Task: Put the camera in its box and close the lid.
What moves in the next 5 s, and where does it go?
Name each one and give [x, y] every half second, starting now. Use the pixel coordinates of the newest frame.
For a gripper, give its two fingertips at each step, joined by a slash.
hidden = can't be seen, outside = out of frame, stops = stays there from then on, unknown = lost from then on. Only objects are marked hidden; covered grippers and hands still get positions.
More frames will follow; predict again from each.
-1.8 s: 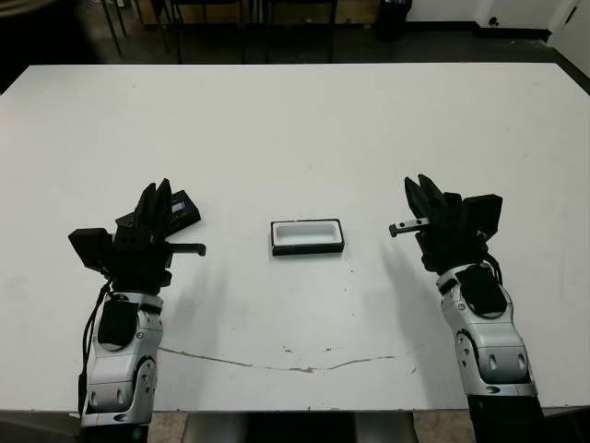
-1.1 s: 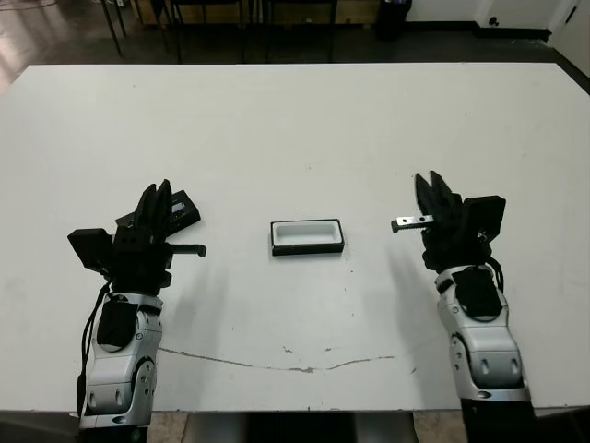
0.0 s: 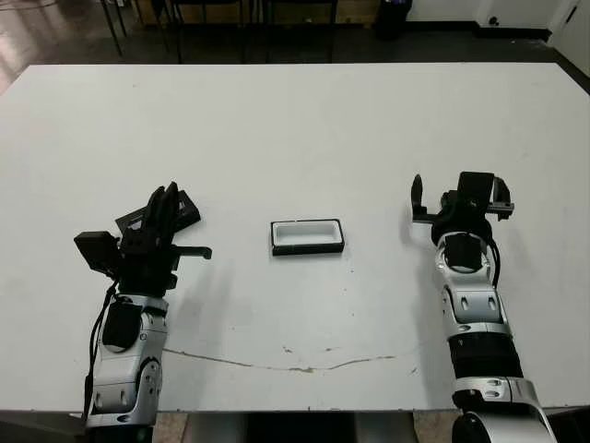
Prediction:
small black camera: [449, 217] [449, 217] [449, 217] [449, 217] [449, 217] [449, 217] [448, 217] [447, 217] [443, 203] [437, 169] [377, 150]
left gripper: [162, 186]/[174, 182] [161, 186]/[173, 182] [162, 187]/[174, 183] [163, 188]/[175, 185] [165, 191]/[177, 187] [166, 193]/[177, 190] [167, 196]/[178, 193] [168, 199]/[179, 196] [169, 202]/[180, 198] stops
right gripper: [419, 174]/[496, 177] [418, 182]/[494, 190] [417, 191]/[492, 201] [416, 201]/[490, 211] [430, 225]/[506, 224] [436, 228]/[507, 214] [435, 223]/[489, 211] [435, 217]/[467, 211] [432, 202]/[451, 198] [428, 172]/[446, 165] [372, 161]/[383, 142]

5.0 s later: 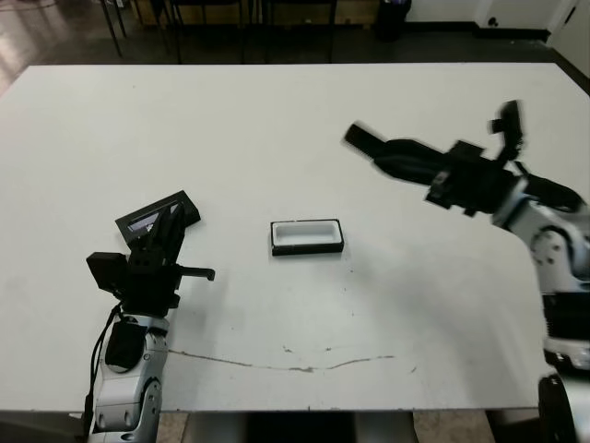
small black camera: [377, 150] [324, 190] [325, 210] [321, 221] [314, 224] [307, 228] [302, 231] [304, 232] stops
left gripper: [169, 206]/[181, 202] [168, 206]/[180, 201] [168, 206]/[180, 202] [168, 206]/[180, 203] [169, 206]/[181, 203] [170, 207]/[182, 204] [170, 207]/[182, 204] [167, 206]/[179, 202] [163, 205]/[175, 201] [119, 130]/[159, 162] [152, 133]/[188, 190]
right gripper: [372, 161]/[383, 142] [324, 202]/[327, 173] [328, 223]/[326, 195] [325, 233]/[321, 204] [318, 236]/[314, 208] [311, 240]/[308, 211] [308, 230]/[311, 199] [324, 169]/[356, 124] [340, 107]/[400, 49] [381, 144]/[408, 120] [393, 145]/[403, 135]

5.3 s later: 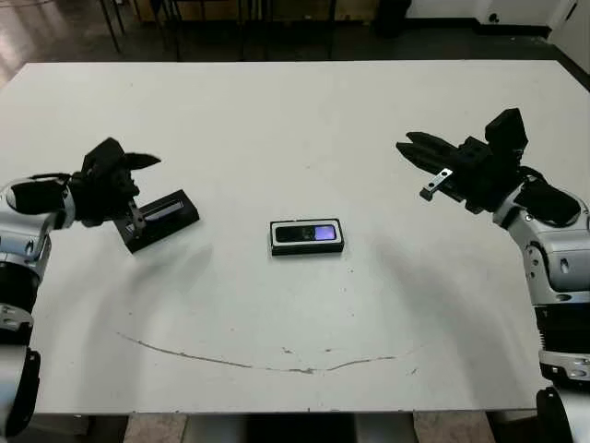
black box lid: [158, 221] [158, 221] [158, 221] [164, 205] [176, 177] [241, 199] [264, 218] [268, 224] [273, 227] [281, 226] [296, 230]
left gripper: [161, 161]/[187, 211] [144, 184]/[181, 233] [142, 201]/[174, 242] [151, 195]/[179, 231] [163, 172]/[190, 208] [226, 187]/[245, 232] [253, 205]/[265, 249] [258, 213]/[268, 257] [262, 216]/[270, 263] [271, 215]/[281, 262] [285, 218]/[293, 266]
right gripper: [395, 144]/[406, 134] [396, 146]/[406, 136] [397, 149]/[407, 139] [397, 151]/[407, 141] [397, 151]/[407, 141] [396, 155]/[405, 145] [395, 157]/[404, 147] [395, 158]/[404, 148] [394, 160]/[403, 150] [393, 164]/[402, 153] [392, 165]/[401, 154]

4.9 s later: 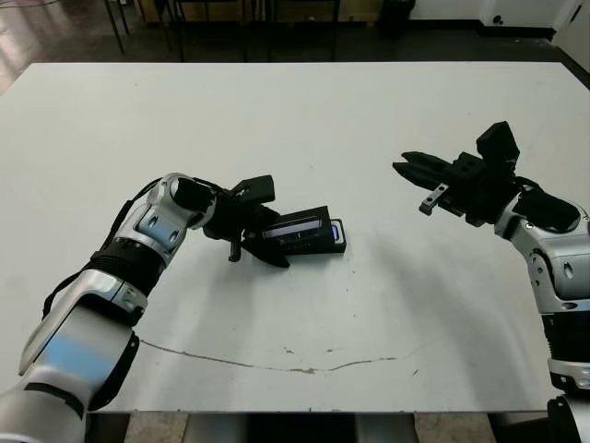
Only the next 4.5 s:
black box lid: [293, 230] [308, 230] [316, 237] [315, 237] [311, 237] stops
left gripper: [282, 219]/[289, 267] [298, 217]/[307, 264] [309, 220]/[318, 260] [311, 221]/[318, 264] [285, 191]/[291, 252] [279, 179]/[285, 236] [301, 193]/[312, 215] [322, 212]/[332, 209] [308, 222]/[318, 225] [96, 90]/[114, 86]
right gripper: [392, 164]/[401, 154] [391, 166]/[399, 156] [391, 166]/[399, 156] [389, 167]/[398, 157] [390, 168]/[399, 157] [391, 168]/[400, 157] [392, 167]/[401, 157] [393, 167]/[402, 158] [393, 170]/[401, 160] [427, 142]/[442, 135]

